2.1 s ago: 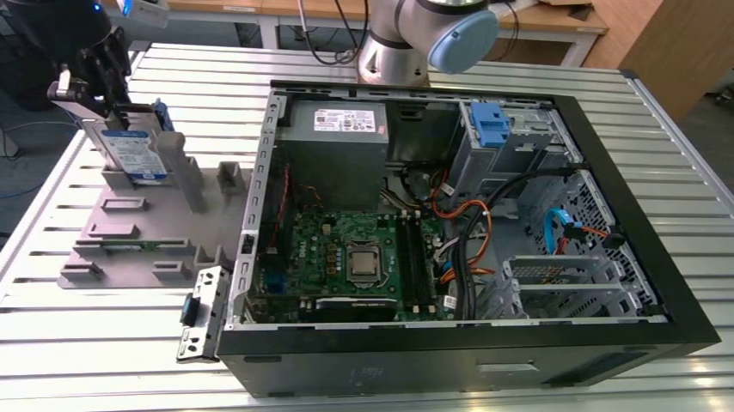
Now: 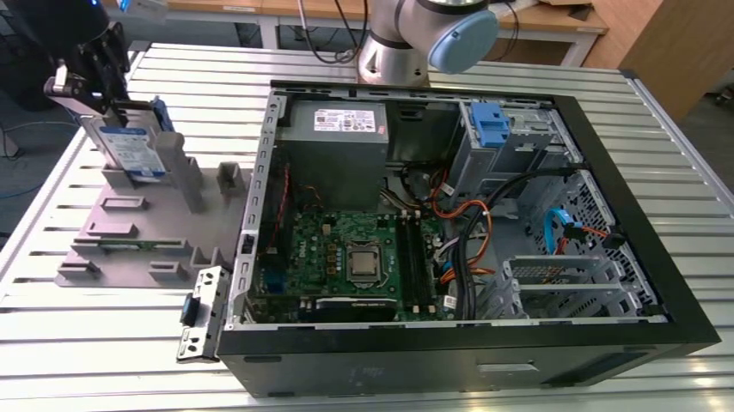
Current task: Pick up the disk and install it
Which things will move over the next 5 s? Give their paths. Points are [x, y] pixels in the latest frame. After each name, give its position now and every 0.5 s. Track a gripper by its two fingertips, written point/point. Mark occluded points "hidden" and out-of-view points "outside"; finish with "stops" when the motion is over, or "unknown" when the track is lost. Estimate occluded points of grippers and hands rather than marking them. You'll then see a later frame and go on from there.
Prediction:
hard disk in blue caddy: [133, 144] [133, 143] [133, 143] [132, 142] [131, 141] [130, 139] [129, 137] [128, 136] [127, 133] [125, 129] [123, 126]
black robot gripper: [116, 124]/[119, 112] [116, 122]/[119, 111] [116, 122]/[119, 111] [115, 122]/[118, 110] [114, 120]/[117, 109] [113, 118]/[116, 107] [112, 116]/[115, 105] [111, 116]/[115, 104] [110, 112]/[113, 101] [107, 108]/[110, 97] [105, 105]/[108, 94]

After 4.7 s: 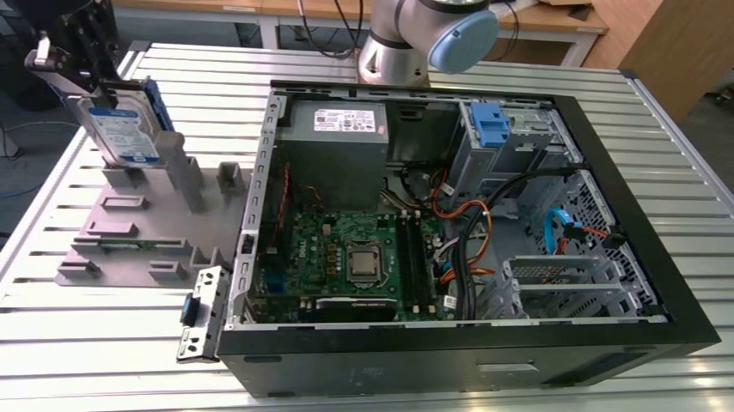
black robot gripper: [105, 106]/[109, 95] [105, 105]/[108, 93] [104, 103]/[107, 91] [103, 101]/[106, 90] [102, 99]/[105, 88] [102, 99]/[105, 87] [101, 97]/[105, 86] stops

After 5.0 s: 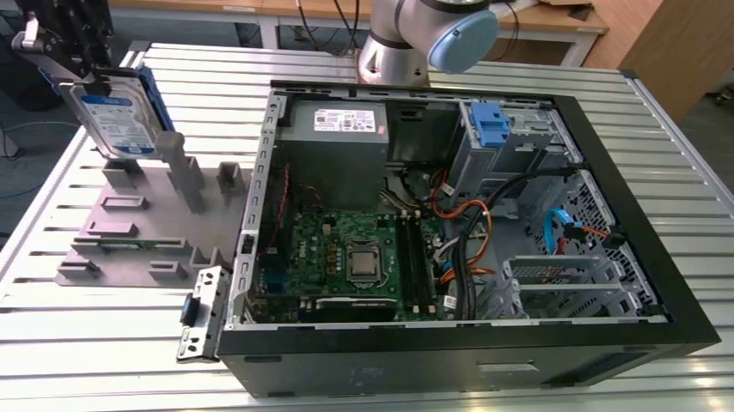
hard disk in blue caddy: [118, 116] [116, 112] [114, 106] [111, 100] [109, 96] [107, 93] [106, 90] [105, 87] stops
black robot gripper: [99, 93]/[102, 81] [96, 89]/[100, 77] [93, 83]/[97, 72] [90, 77]/[93, 65] [88, 73]/[91, 62] [85, 70]/[89, 58] [84, 67]/[87, 55] [82, 64]/[86, 52] stops

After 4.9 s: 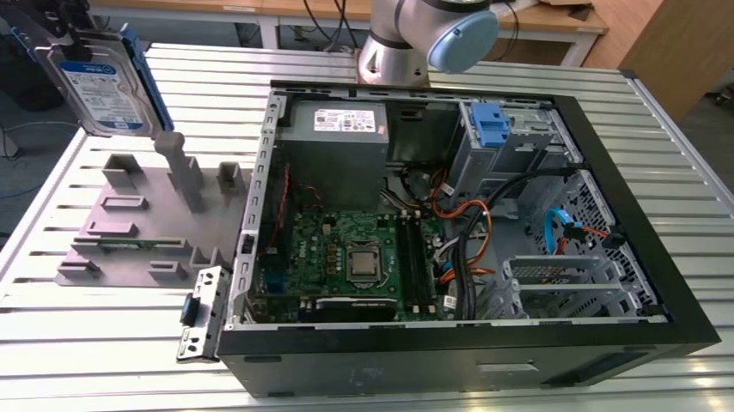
hard disk in blue caddy: [103, 84] [103, 82] [101, 79] [99, 77] [99, 76] [98, 74] [96, 70] [92, 64] [90, 60] [88, 55] [87, 52]
black robot gripper: [79, 59]/[84, 48] [78, 57]/[82, 46] [76, 54]/[80, 42] [74, 51]/[79, 40] [73, 50]/[78, 39] [72, 48]/[77, 37] [69, 44]/[74, 33] [65, 37]/[70, 25] [62, 32]/[67, 20] [59, 27]/[64, 15] [57, 23]/[61, 12]

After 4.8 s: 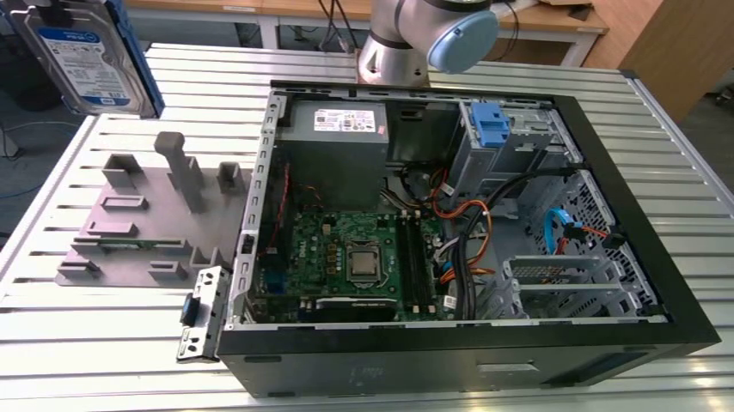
hard disk in blue caddy: [87, 53] [86, 51] [85, 50] [84, 47] [83, 45] [82, 43] [81, 41] [79, 38] [78, 35] stops
black robot gripper: [57, 24]/[62, 13] [56, 22]/[60, 11] [54, 20]/[59, 8] [53, 17]/[57, 6] [51, 15]/[56, 4] [50, 12]/[54, 2] [48, 10]/[53, 0] outside outside outside outside

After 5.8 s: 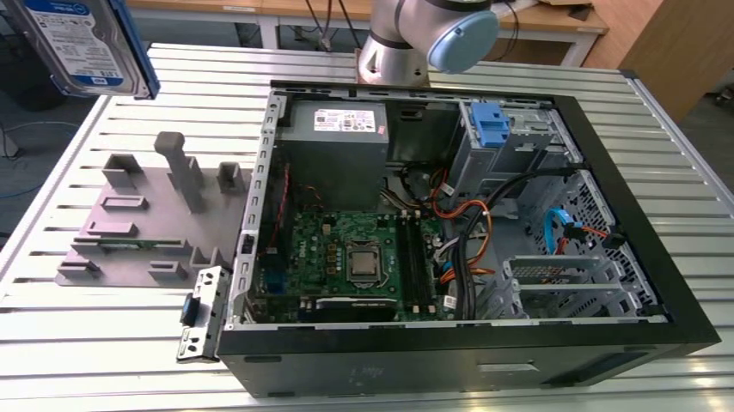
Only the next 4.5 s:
hard disk in blue caddy: [79, 31] [86, 32] [89, 30] [86, 25] [83, 20] [81, 16] [79, 14] [84, 14] [92, 14] [105, 15]

